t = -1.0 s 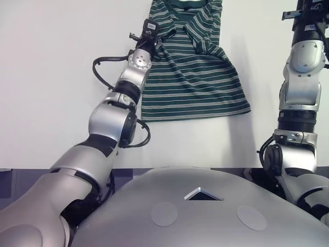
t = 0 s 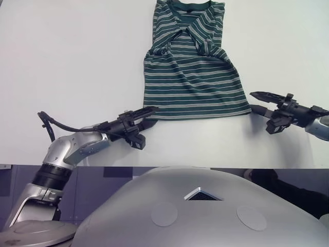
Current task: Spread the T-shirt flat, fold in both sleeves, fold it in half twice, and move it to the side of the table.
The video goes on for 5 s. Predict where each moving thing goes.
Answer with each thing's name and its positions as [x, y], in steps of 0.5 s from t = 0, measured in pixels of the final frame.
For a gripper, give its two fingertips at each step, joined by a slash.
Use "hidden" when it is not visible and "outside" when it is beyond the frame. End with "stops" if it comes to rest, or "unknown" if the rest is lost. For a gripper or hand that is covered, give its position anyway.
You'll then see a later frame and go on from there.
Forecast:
green striped T-shirt: [192, 65] [192, 65] [191, 66] [195, 101] [192, 85] [185, 70] [182, 57] [180, 53] [178, 51] [200, 76] [216, 87]
left gripper: [159, 108]/[157, 121] [154, 95]/[150, 104] [170, 110]/[169, 113] [155, 154]/[154, 157] [150, 86]/[149, 89] [145, 48]/[144, 51] [141, 31]/[140, 34] [122, 12]/[136, 17] outside outside [174, 94]/[174, 105]
right gripper: [250, 94]/[249, 106] [244, 98]/[245, 106] [231, 99]/[232, 102] [261, 142]/[263, 145] [244, 75]/[245, 79] [226, 45]/[227, 49] [225, 28]/[225, 31] [199, 10]/[208, 12] [160, 38]/[163, 35] [204, 95]/[206, 99] [263, 82]/[260, 95]

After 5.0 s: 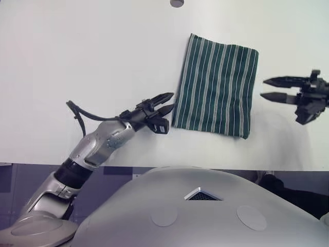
green striped T-shirt: [216, 87] [216, 87] [217, 86] [214, 91] [202, 103] [196, 106] [195, 97] [200, 82] [200, 82] [117, 49] [96, 41]
left gripper: [174, 94]/[174, 105] [188, 86]/[186, 97] [203, 87]/[199, 96] [208, 101]/[206, 104] [197, 110]/[195, 113] [187, 112]/[185, 115] [179, 104]/[178, 107] [156, 81]/[166, 92] [191, 65]/[204, 87] [97, 38]/[123, 48] [113, 6]/[153, 8]
right gripper: [263, 82]/[260, 95] [242, 97]/[244, 108] [229, 106]/[232, 114] [228, 109]/[230, 112] [227, 113]/[228, 117] [226, 107]/[226, 111] [220, 89]/[220, 93] [236, 53]/[226, 64] [264, 29]/[288, 27] [266, 14]/[296, 12] [254, 2]/[291, 2]

